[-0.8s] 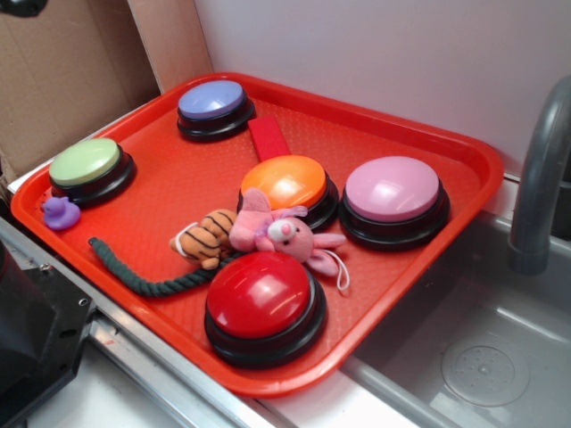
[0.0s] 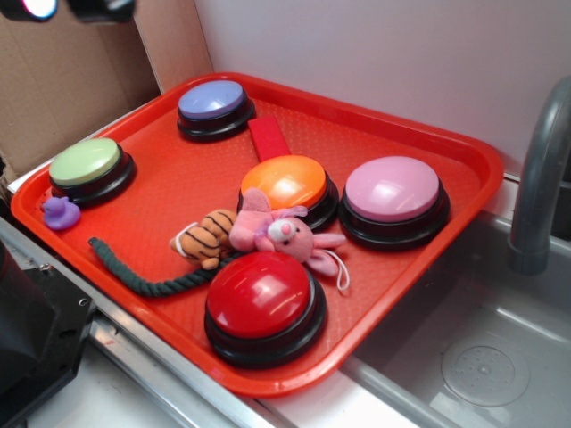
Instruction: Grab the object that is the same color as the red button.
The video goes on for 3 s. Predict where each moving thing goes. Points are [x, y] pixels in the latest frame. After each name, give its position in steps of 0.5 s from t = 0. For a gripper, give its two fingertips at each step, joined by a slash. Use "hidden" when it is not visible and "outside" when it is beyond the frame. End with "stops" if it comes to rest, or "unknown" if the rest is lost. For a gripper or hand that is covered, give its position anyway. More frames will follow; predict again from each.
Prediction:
red rectangular block: [269, 141] [269, 141] [269, 141] [269, 141] [265, 141] [255, 138] [243, 125]
robot's right gripper: [61, 30]/[126, 28] [153, 50]/[229, 36] [211, 100]/[277, 81] [229, 149]/[291, 135] [240, 165]/[292, 152] [243, 165]/[286, 153] [228, 103]/[275, 98]

